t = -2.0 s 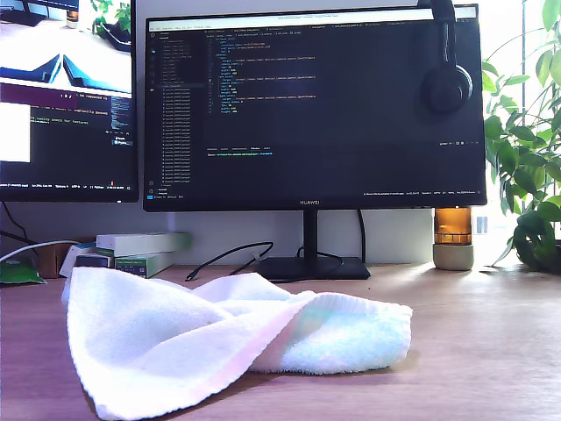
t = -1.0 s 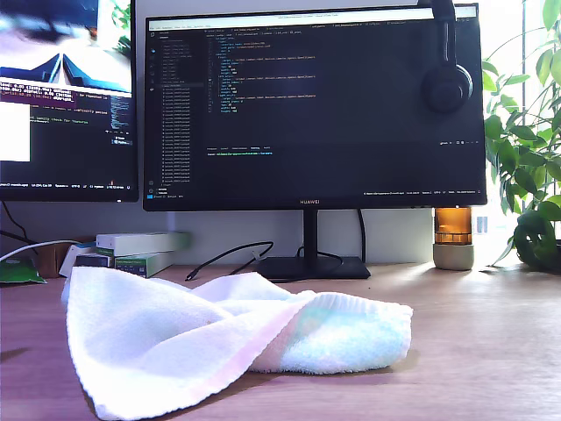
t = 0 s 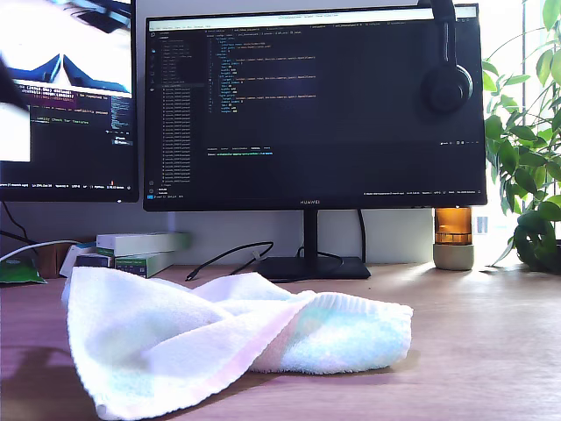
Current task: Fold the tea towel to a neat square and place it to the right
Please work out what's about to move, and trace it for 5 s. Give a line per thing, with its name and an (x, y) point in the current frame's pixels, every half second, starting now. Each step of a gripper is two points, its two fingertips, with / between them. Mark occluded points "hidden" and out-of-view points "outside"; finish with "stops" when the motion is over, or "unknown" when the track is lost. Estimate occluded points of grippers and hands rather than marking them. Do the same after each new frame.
pastel striped tea towel: (224, 335) (224, 335) (224, 335) (224, 335) (224, 335) (224, 335) (225, 334) (225, 332) (228, 329) (236, 324) (232, 321)
left gripper: (25, 109)/(29, 106) (59, 152)/(67, 146) (74, 241)/(86, 224) (89, 331)/(106, 303) (103, 419)/(125, 382) (125, 419)/(146, 391) (136, 419)/(147, 400) (118, 412)/(127, 401) (103, 392)/(111, 385) (113, 308)/(121, 301) (118, 264)/(126, 256)
right gripper: outside (518, 184)/(514, 177) (500, 203)/(494, 194) (482, 222)/(474, 212) (464, 240)/(455, 229) (462, 238)/(453, 227) (461, 237)/(452, 226) (460, 236)/(452, 226) (448, 234)/(440, 222) (396, 241)/(389, 218) (364, 282)/(359, 259)

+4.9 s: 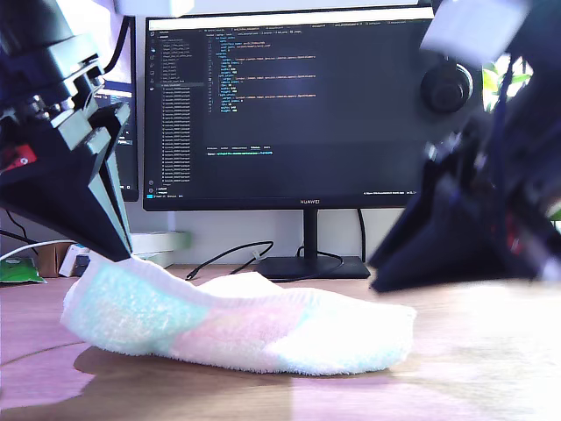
pastel striped tea towel: (232, 321) (230, 323) (226, 319) (222, 315) (218, 318) (214, 320) (220, 326) (222, 328) (217, 329) (208, 329) (202, 330)
left gripper: (122, 261)/(131, 253) (101, 273)/(110, 265) (95, 264)/(104, 256) (90, 255)/(99, 247) (87, 256)/(95, 249) (81, 261)/(89, 253) (101, 305)/(110, 298) (107, 319)/(115, 312) (98, 345)/(114, 325) (78, 381)/(101, 355) (58, 404)/(82, 371)
right gripper: (375, 290)/(370, 263) (319, 250)/(313, 241) (330, 280)/(329, 263) (342, 310)/(346, 285) (339, 326)/(341, 308) (334, 326)/(332, 316) (336, 326)/(333, 317) (337, 331)/(333, 322) (333, 330)/(329, 320) (328, 325)/(324, 316) (326, 323)/(321, 314)

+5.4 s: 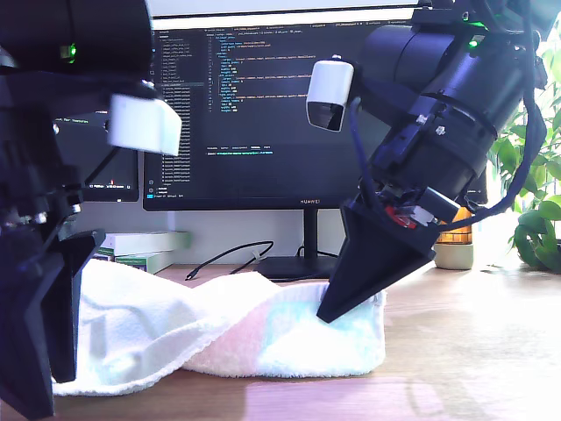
pastel striped tea towel: (198, 331) (198, 331) (198, 331) (198, 331) (198, 331) (198, 331) (198, 327) (196, 323) (204, 283) (218, 226) (230, 172)
left gripper: (42, 419)/(67, 381) (13, 353)/(38, 321) (4, 329)/(23, 302) (25, 342)/(41, 303) (47, 356)/(60, 304) (65, 410)/(80, 361) (68, 410)/(79, 389) (57, 401)/(65, 393) (72, 296)/(81, 289) (103, 149)/(111, 142) (122, 21)/(130, 17)
right gripper: (324, 322)/(320, 313) (324, 322)/(320, 313) (324, 322)/(320, 313) (323, 321)/(319, 312) (323, 320)/(318, 311) (322, 319)/(317, 311) (318, 316)/(314, 307) (316, 314)/(311, 305) (326, 255)/(322, 246) (341, 170)/(337, 161) (351, 78)/(347, 70)

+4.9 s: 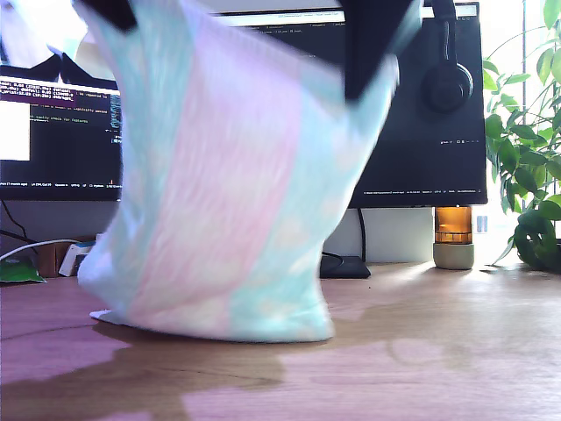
pastel striped tea towel: (230, 180) (231, 157) (227, 162) (220, 161) (205, 126) (226, 121) (221, 115) (249, 118) (273, 119) (247, 113) (233, 104)
left gripper: (127, 32)/(135, 25) (116, 10)/(124, 8) (134, 27)/(141, 22) (147, 23)/(153, 18) (148, 4)/(154, 3) outside outside outside outside outside outside
right gripper: (352, 102)/(349, 93) (343, 28)/(338, 21) (315, 38)/(311, 31) (285, 35)/(281, 28) outside outside outside outside outside outside outside

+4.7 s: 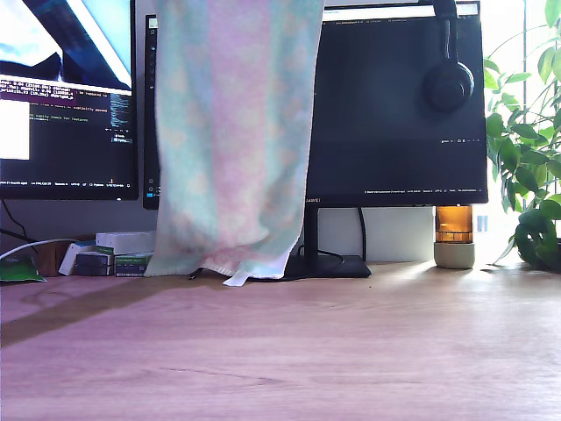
pastel striped tea towel: (235, 110) (232, 101) (248, 96) (262, 98) (251, 128) (254, 132) (240, 144) (220, 160) (213, 163) (219, 159) (239, 173)
left gripper: outside outside outside outside (155, 39)/(161, 32) (154, 10)/(160, 6) (133, 13)/(140, 9) (108, 26)/(116, 21) (64, 25)/(72, 19) (32, 1)/(40, 0) outside
right gripper: outside outside outside outside (288, 8)/(284, 2) (307, 2)/(302, 0) (305, 23)/(301, 20) (298, 51)/(294, 45) (322, 56)/(316, 48) (392, 56)/(384, 48) (484, 42)/(473, 33)

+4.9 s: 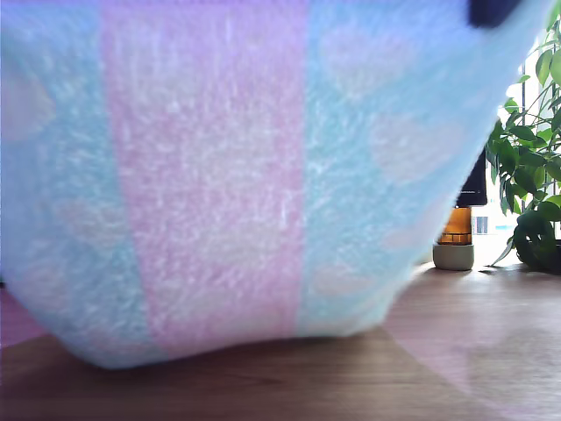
pastel striped tea towel: (237, 162) (250, 218) (263, 273) (259, 295) (246, 303) (234, 311) (235, 303) (241, 298) (239, 310) (238, 319) (237, 325)
left gripper: outside outside (2, 149)/(9, 140) (39, 168)/(46, 160) (92, 195)/(99, 188) (145, 222)/(152, 216) (155, 207)/(161, 200) (156, 211)/(162, 204) (159, 234)/(165, 227) (160, 253)/(167, 246) (152, 261)/(158, 254)
right gripper: (484, 26)/(473, 18) (482, 104)/(471, 95) (481, 183)/(468, 172) (446, 211)/(435, 201) (396, 218)/(388, 210) (346, 225)/(342, 218) (349, 226)/(345, 219) (349, 204)/(345, 198) (349, 241)/(346, 234) (346, 258)/(346, 250) (350, 256)/(359, 245)

